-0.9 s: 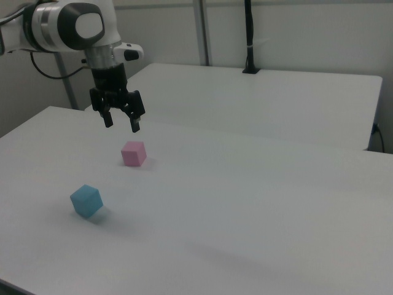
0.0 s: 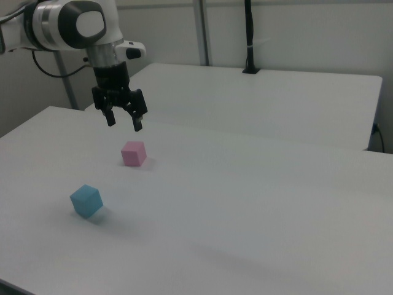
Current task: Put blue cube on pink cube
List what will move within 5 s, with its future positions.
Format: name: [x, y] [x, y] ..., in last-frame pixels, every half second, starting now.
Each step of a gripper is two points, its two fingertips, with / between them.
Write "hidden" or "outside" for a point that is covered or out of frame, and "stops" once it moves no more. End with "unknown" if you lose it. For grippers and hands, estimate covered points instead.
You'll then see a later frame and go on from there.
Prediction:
blue cube: [87, 201] [87, 201] [87, 201] [87, 201] [87, 201] [94, 174] [102, 147] [111, 135] [120, 136] [130, 138] [129, 138]
robot gripper: [112, 125]/[138, 130] [91, 142]/[117, 148] [70, 160]/[95, 166] [71, 177]/[92, 184] [75, 194]/[93, 203] [83, 167]/[101, 176] [92, 140]/[108, 148] [101, 129]/[117, 136] [111, 130]/[126, 138] [121, 131]/[136, 139] [118, 132]/[137, 137]

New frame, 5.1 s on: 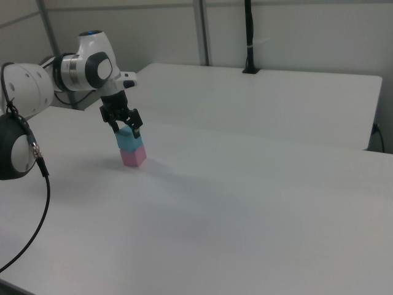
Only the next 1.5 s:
robot gripper: [117, 132]/[138, 137] [110, 129]/[132, 134] [103, 127]/[126, 131] [98, 125]/[122, 130]

